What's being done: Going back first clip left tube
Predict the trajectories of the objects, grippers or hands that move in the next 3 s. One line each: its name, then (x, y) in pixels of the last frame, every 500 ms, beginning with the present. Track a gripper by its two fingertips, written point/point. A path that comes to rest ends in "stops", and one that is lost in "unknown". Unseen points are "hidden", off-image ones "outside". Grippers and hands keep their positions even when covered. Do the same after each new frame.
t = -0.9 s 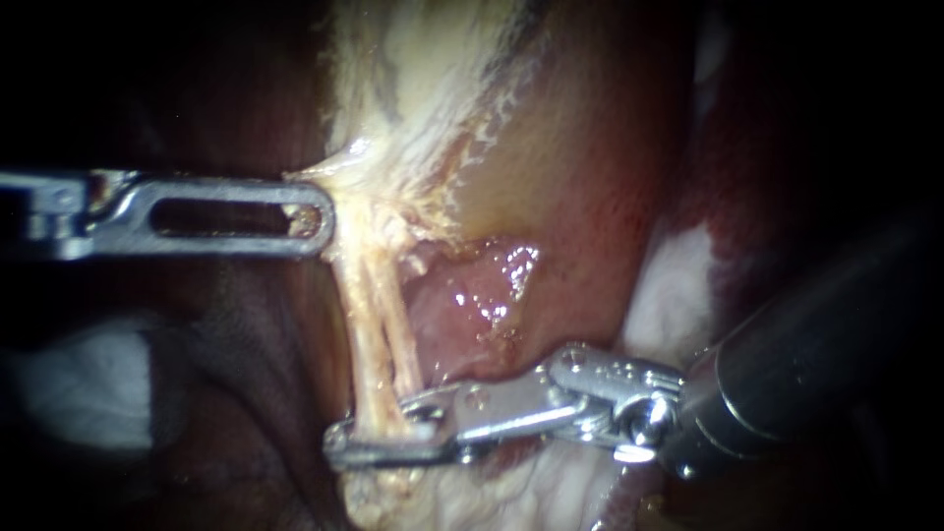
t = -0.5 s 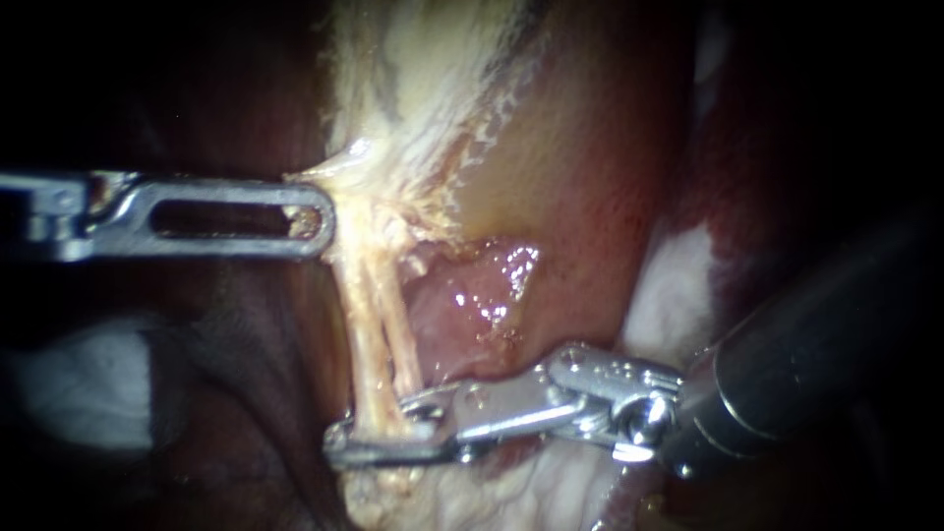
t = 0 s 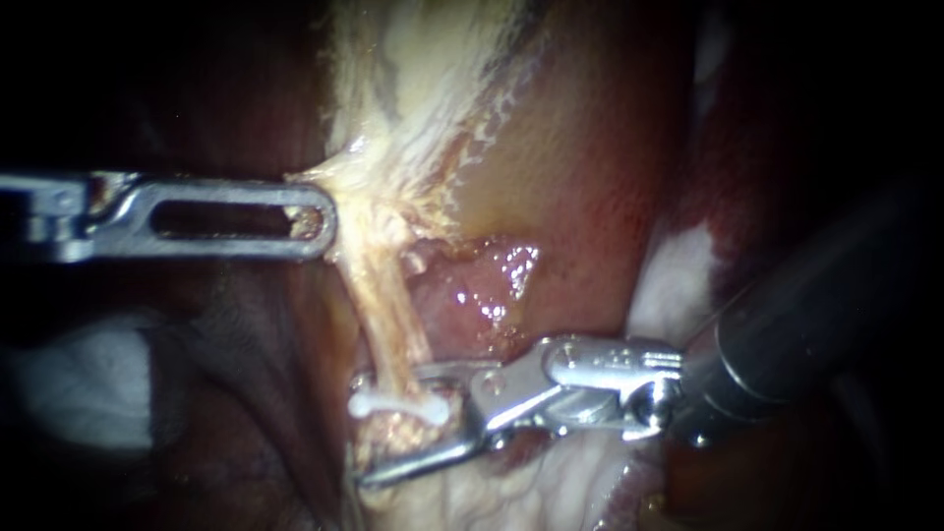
white plastic surgical clip: (398, 404) (401, 401) (391, 414) (390, 417) (405, 416) (421, 415) (434, 414)
pale gallbladder with tubes: (410, 155) (411, 156) (410, 158) (414, 157) (431, 158) (449, 159) (463, 159)
left gripper: (336, 220)/(327, 223) (338, 224)/(329, 226) (336, 224)/(327, 225) (341, 224)/(332, 225) (380, 229)/(371, 231) (419, 235)/(410, 236) (450, 239)/(441, 240)
right gripper: (356, 383)/(358, 482) (398, 358)/(395, 462) (427, 371)/(447, 473) (478, 356)/(492, 464) (518, 324)/(532, 438) (558, 293)/(571, 412) (590, 267)/(603, 391)

